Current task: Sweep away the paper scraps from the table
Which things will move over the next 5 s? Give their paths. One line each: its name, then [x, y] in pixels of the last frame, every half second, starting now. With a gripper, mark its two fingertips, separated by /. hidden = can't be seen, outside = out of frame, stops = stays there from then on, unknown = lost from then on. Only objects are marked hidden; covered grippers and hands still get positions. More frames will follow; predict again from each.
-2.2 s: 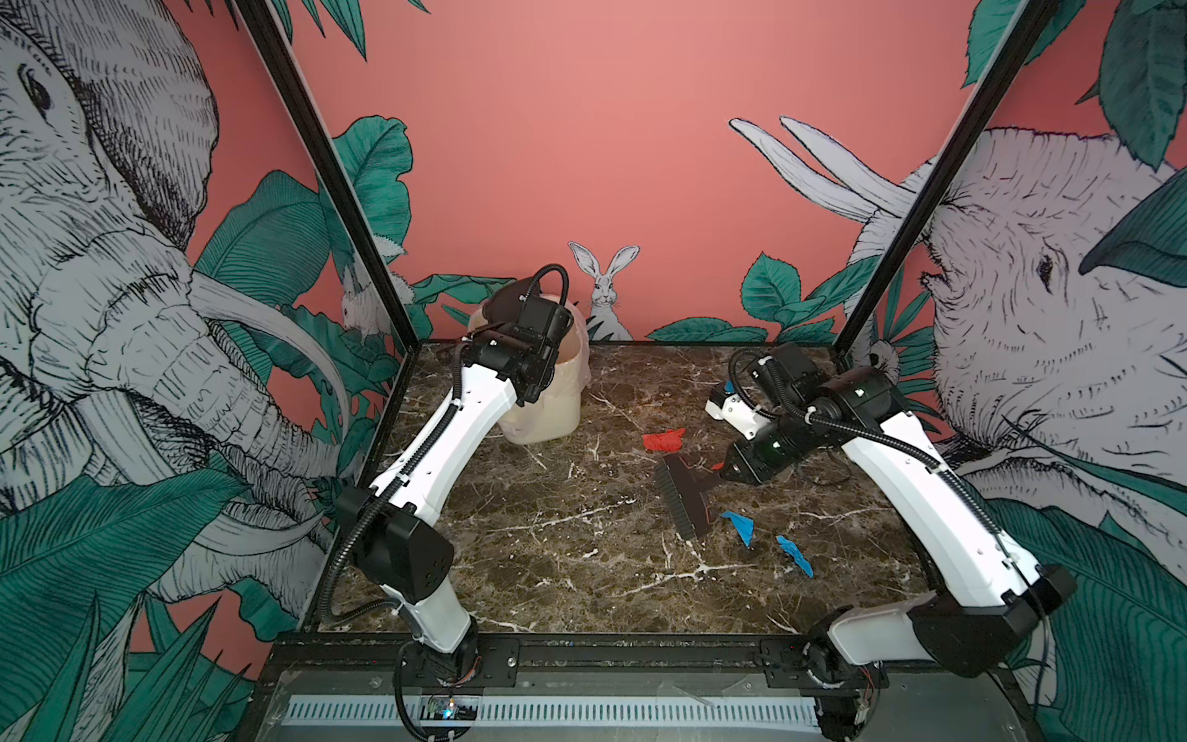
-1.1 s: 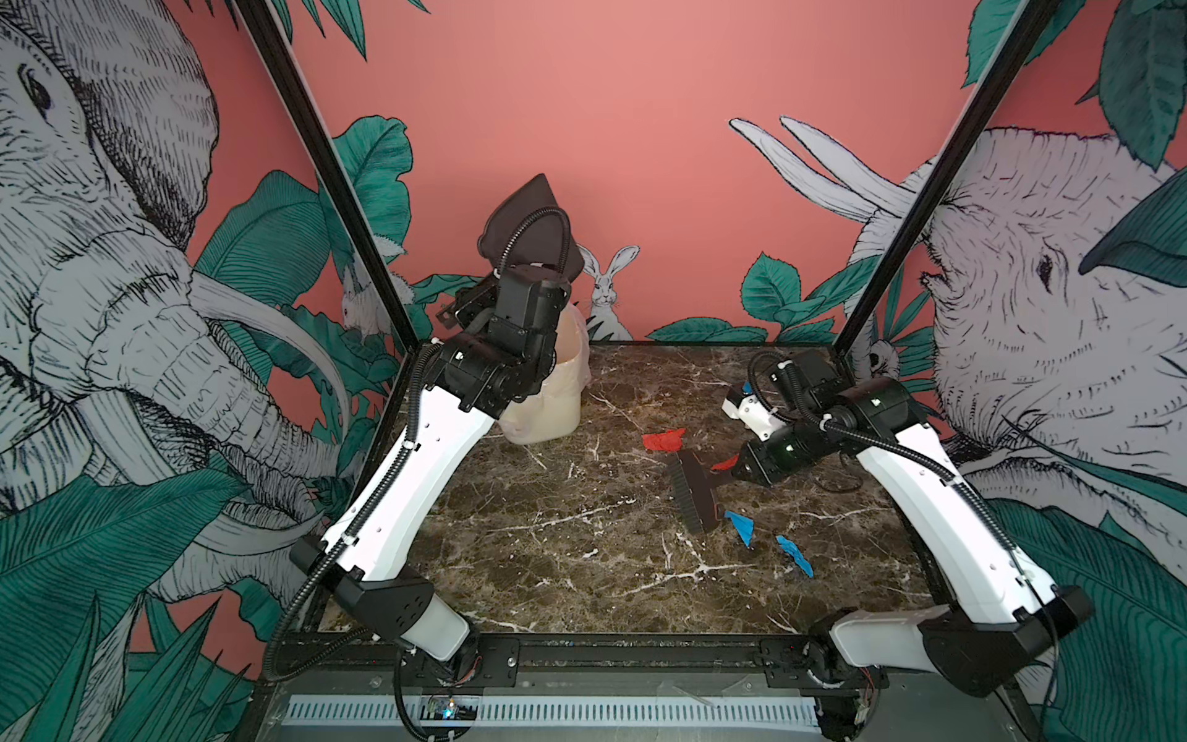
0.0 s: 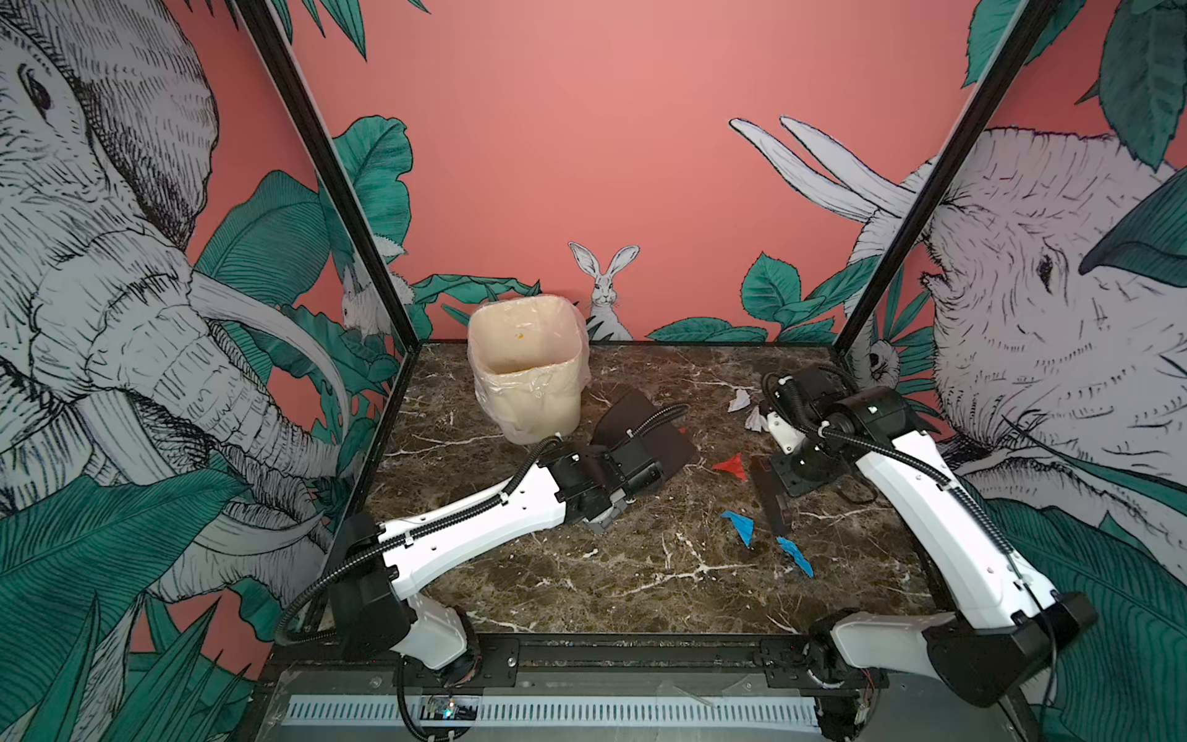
dark brown dustpan: [640, 441] [646, 508] [649, 548] [654, 567] [660, 568] [658, 564] [657, 564] [658, 562] [654, 520] [617, 469] [558, 429]
dark brown hand brush: [772, 493] [756, 500] [726, 499] [727, 498] [731, 499] [725, 505] [681, 518] [675, 501] [706, 473] stops
triangular blue paper scrap: [740, 527] [740, 527] [713, 524] [699, 526] [697, 527] [697, 527] hidden hidden [642, 495] [605, 457] [541, 420]
left gripper: [610, 477]/[618, 486] [610, 522]/[616, 532] [610, 551]/[614, 562] [613, 564]/[615, 575] [621, 562]/[623, 573] [621, 560]/[623, 571] [621, 560]/[623, 571] [621, 560]/[623, 571] [617, 537]/[622, 548] [585, 500]/[592, 509] [531, 466]/[540, 474]
right gripper: [783, 475]/[790, 482] [766, 480]/[773, 487] [739, 477]/[746, 485] [737, 474]/[744, 481] [736, 473]/[744, 480] [721, 479]/[729, 486] [688, 488]/[695, 495] [694, 475]/[701, 482] [734, 458]/[738, 467] stops

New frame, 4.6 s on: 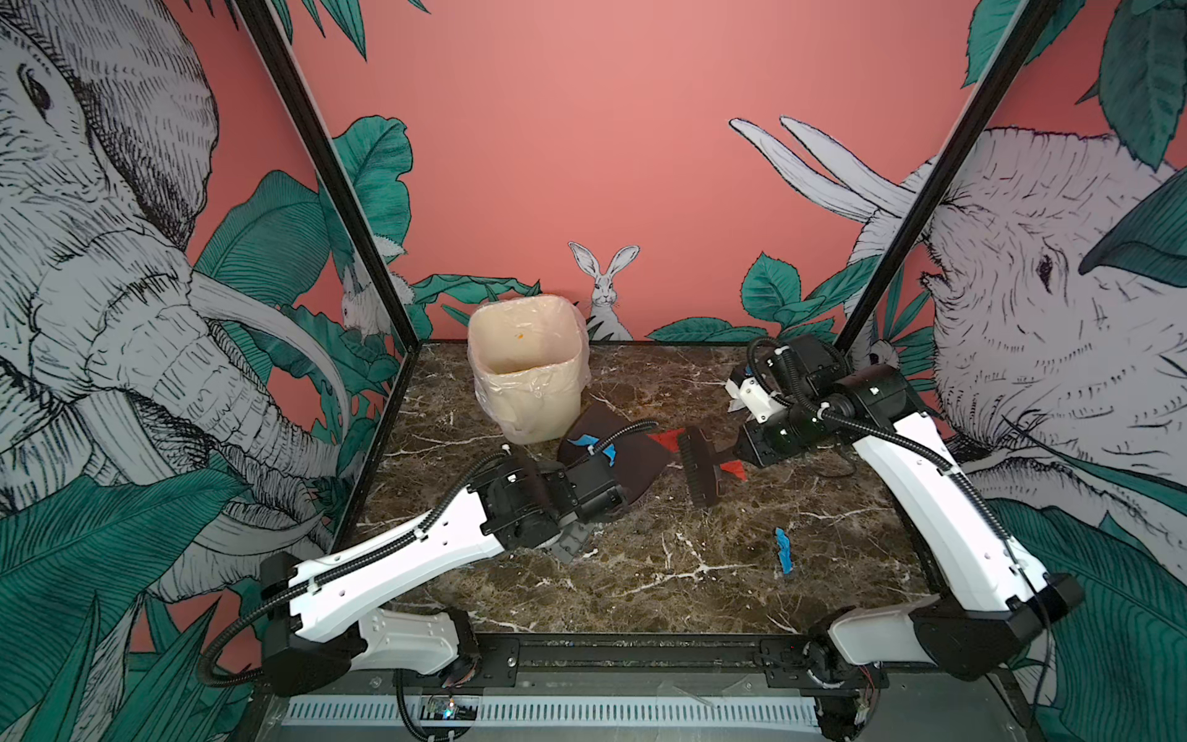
dark brown dustpan: [608, 458] [545, 421] [514, 393] [496, 358] [483, 328] [488, 319] [492, 310] [505, 283] [520, 253] [602, 301] [655, 426]
dark brown hand brush: [703, 464] [701, 466] [696, 467] [695, 467] [694, 469] [696, 474] [697, 479] [703, 481] [711, 482] [765, 486] [804, 489]
triangular blue paper scrap: [595, 447] [527, 414] [495, 390] [485, 359] [482, 335] [510, 340] [538, 346] hidden hidden hidden hidden
left gripper: [577, 492]/[584, 501] [519, 460]/[529, 467] [487, 426]/[497, 433] [467, 381]/[477, 387] [453, 344]/[464, 349] [462, 337]/[473, 342] [471, 330]/[482, 335] [482, 313]/[493, 318] [493, 293]/[504, 299] [566, 340]/[577, 348] [616, 452]/[623, 461]
right gripper: [735, 449]/[738, 458] [736, 453]/[738, 462] [736, 454]/[738, 464] [735, 454]/[737, 464] [735, 455]/[737, 465] [737, 460]/[739, 469] [740, 465]/[741, 474] [744, 466]/[746, 476] [750, 467]/[752, 477] [791, 471]/[795, 480] [813, 473]/[820, 480]

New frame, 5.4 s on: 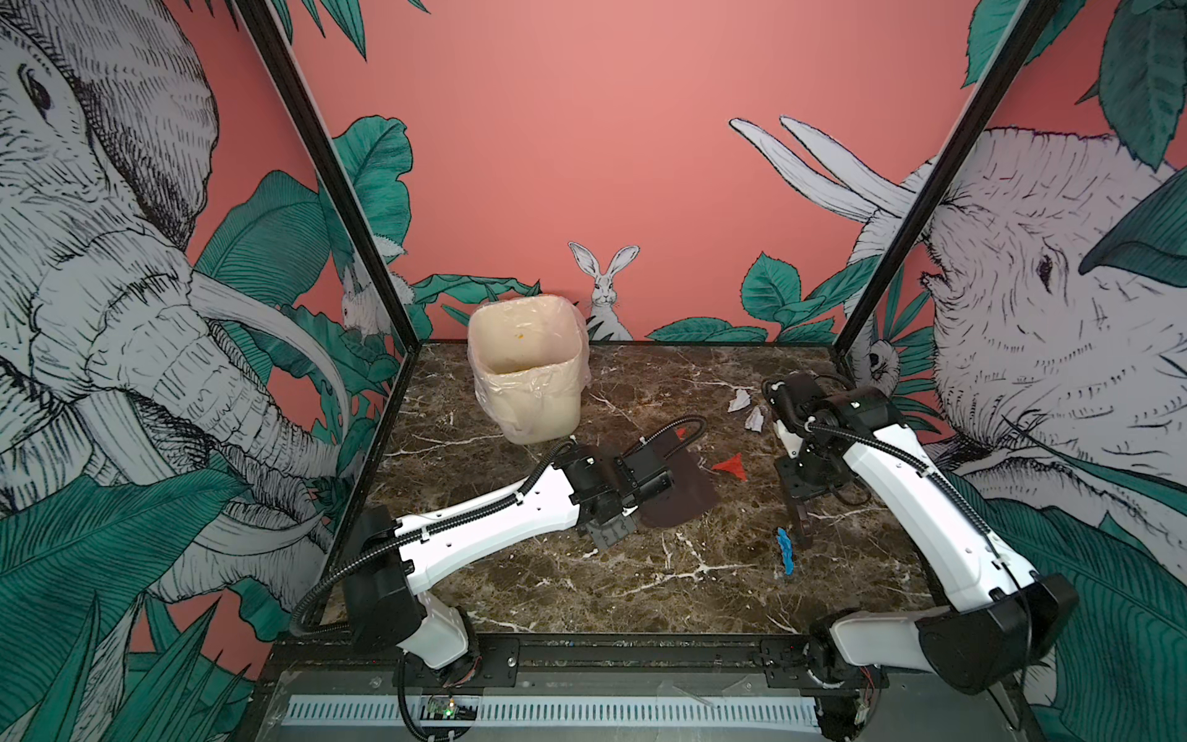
dark brown dustpan: [666, 482] [669, 519] [671, 556] [670, 566] [665, 566] [661, 569] [663, 571] [662, 568] [662, 565] [666, 556] [670, 518]
dark brown hand brush: [794, 503] [793, 509] [792, 516] [783, 529] [749, 529] [748, 526] [743, 529] [708, 539] [683, 533] [720, 501] [735, 490]
long blue paper scrap: [784, 551] [769, 557] [753, 564] [753, 564] [733, 558] [723, 554] [721, 553] [693, 565] [668, 572] [690, 553] [692, 503]
left gripper: [623, 499]/[629, 510] [624, 527]/[628, 538] [625, 555]/[627, 566] [625, 560]/[627, 571] [623, 560]/[625, 571] [623, 562]/[625, 573] [626, 562]/[628, 573] [625, 561]/[627, 572] [625, 557]/[627, 568] [627, 553]/[629, 564] [621, 529]/[627, 540]
right gripper: [799, 482]/[809, 488] [797, 490]/[806, 495] [794, 497]/[803, 503] [784, 514]/[794, 519] [760, 514]/[766, 522] [759, 511]/[765, 520] [753, 510]/[759, 519] [726, 518]/[731, 527] [715, 513]/[721, 523] [751, 490]/[753, 499] [766, 480]/[768, 490]

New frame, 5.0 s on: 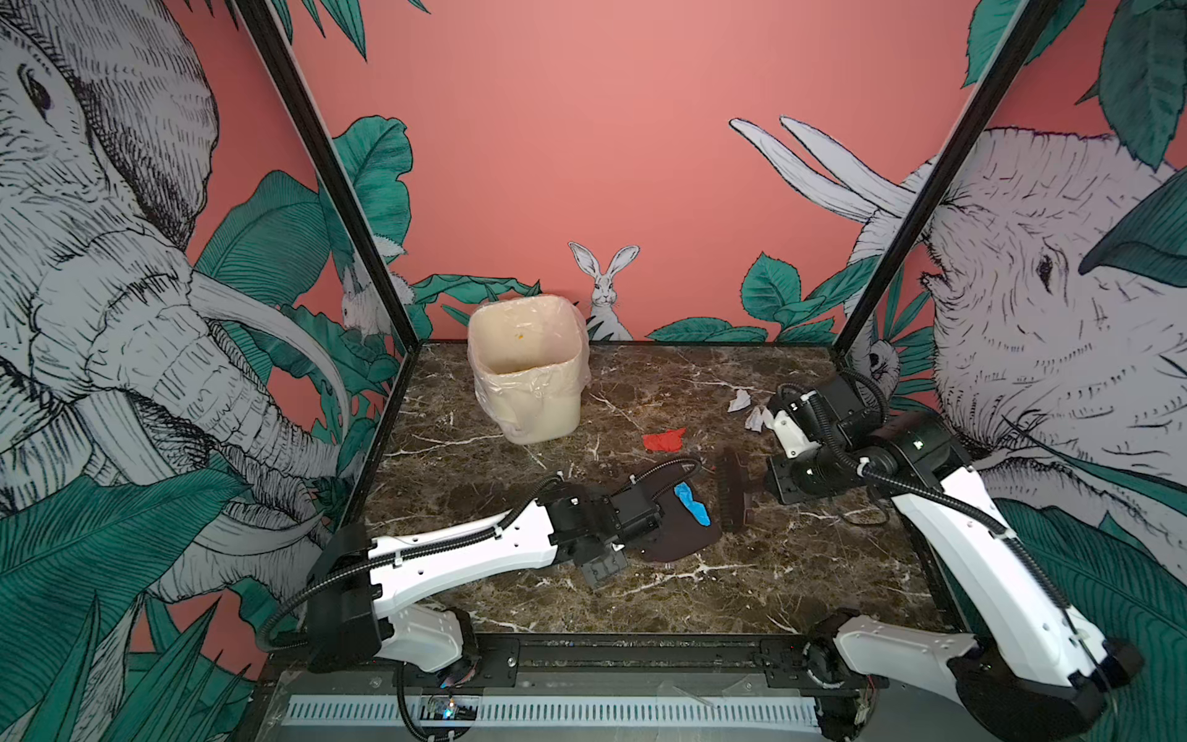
dark brown dustpan: [670, 518] [631, 459] [579, 414] [519, 382] [488, 360] [476, 341] [485, 337] [506, 328] [521, 305] [532, 278] [543, 250]
dark brown hand brush: [735, 490] [727, 488] [723, 488] [727, 486] [725, 486] [724, 490] [723, 495] [723, 496] [735, 491] [754, 484] [773, 477]
long blue paper scrap: [692, 503] [655, 449] [597, 404] [538, 367] [501, 349] [490, 332] [505, 337] [539, 350] hidden hidden hidden
left gripper: [621, 529]/[627, 540] [587, 482]/[594, 492] [536, 443]/[545, 453] [482, 406]/[492, 414] [456, 378]/[466, 386] [447, 356]/[458, 362] [459, 347]/[470, 352] [484, 340]/[495, 345] [497, 326]/[508, 332] [502, 311]/[514, 316] [508, 295]/[519, 301]
right gripper: [766, 480]/[768, 490] [758, 479]/[760, 488] [757, 477]/[759, 486] [759, 475]/[760, 484] [760, 471]/[762, 480] [760, 475]/[762, 484] [759, 478]/[762, 487] [759, 479]/[762, 488] [767, 475]/[771, 484] [780, 468]/[785, 478] [794, 462]/[799, 471]

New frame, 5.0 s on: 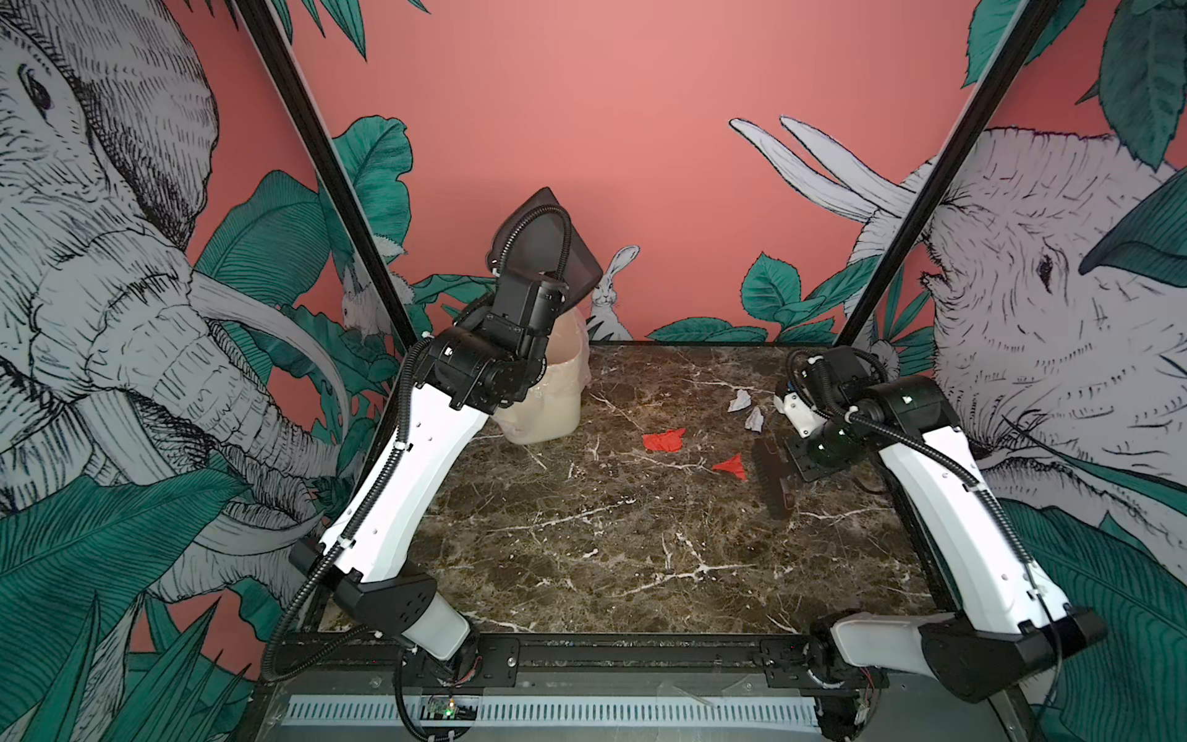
dark brown dustpan: [543, 250] [585, 355] [618, 444] [623, 472] [627, 501] [640, 527] [648, 537] [653, 538] [653, 539] [653, 535] [646, 499]
dark brown hand brush: [773, 477] [769, 464] [762, 456] [745, 466] [727, 475] [725, 481] [730, 483] [723, 487] [707, 492] [703, 492] [729, 484]
triangular red paper scrap: [731, 467] [731, 467] [729, 469] [718, 479] [707, 488] [695, 497] [694, 499] [694, 499] hidden hidden [649, 473]
left gripper: [508, 295]/[519, 301] [550, 392]/[559, 399] [585, 474]/[592, 483] [589, 496]/[596, 506] [593, 518]/[599, 529] [608, 535]/[612, 546] [617, 541]/[621, 552] [621, 540]/[625, 551] [621, 541]/[625, 552] [621, 539]/[625, 550] [612, 516]/[618, 526]
right gripper: [794, 462]/[799, 471] [779, 448]/[786, 457] [764, 439]/[772, 447] [746, 448]/[753, 455] [727, 456]/[735, 464] [728, 459]/[736, 467] [730, 460]/[738, 467] [724, 462]/[731, 469] [715, 467]/[723, 475] [717, 467]/[725, 474] [747, 462]/[753, 470]

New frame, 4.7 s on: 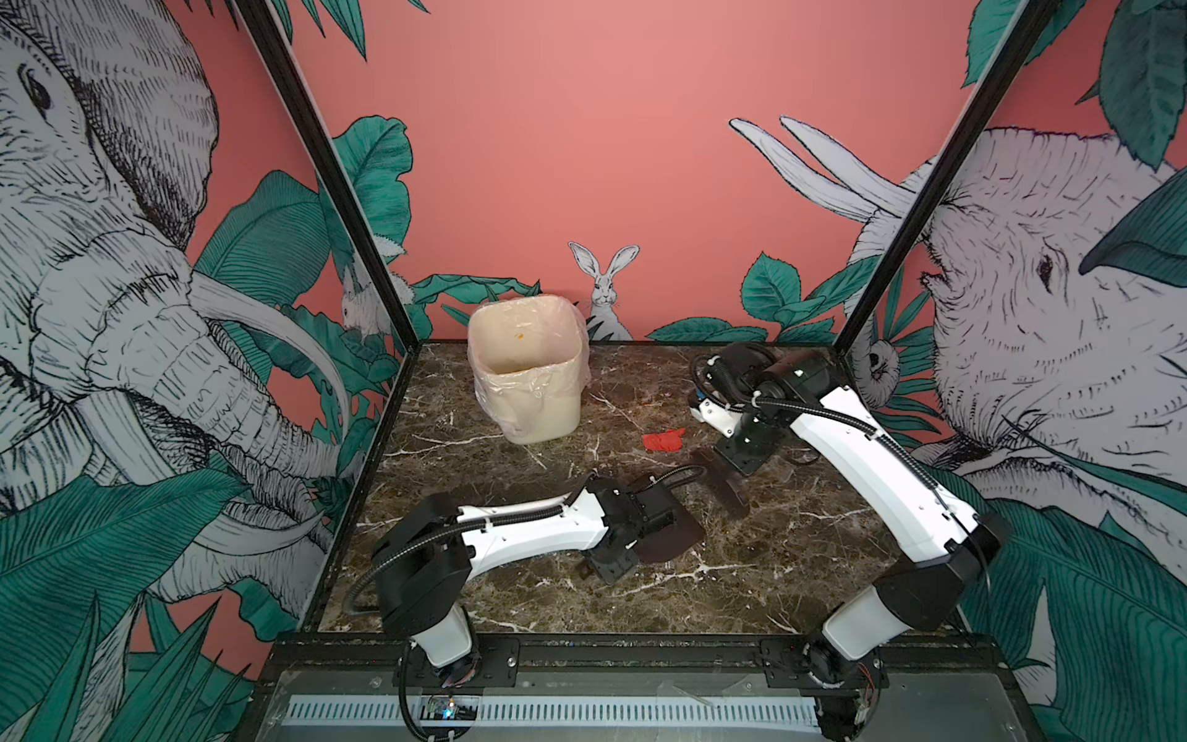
dark brown dustpan: [655, 527] [640, 480] [592, 434] [524, 403] [488, 378] [485, 359] [488, 341] [489, 328] [498, 321] [516, 319] [515, 304]
triangular red paper scrap: hidden [649, 473] [590, 423] [522, 397] [483, 372] [485, 357] [496, 345] [510, 348] hidden hidden hidden
left gripper: [621, 532]/[625, 544] [606, 505]/[614, 514] [553, 467]/[562, 477] [489, 435]/[499, 443] [456, 400]/[465, 408] [455, 375]/[465, 382] [460, 352]/[471, 358] [465, 339]/[476, 345] [477, 336]/[488, 341] [495, 336]/[506, 339] [489, 329]/[500, 333]

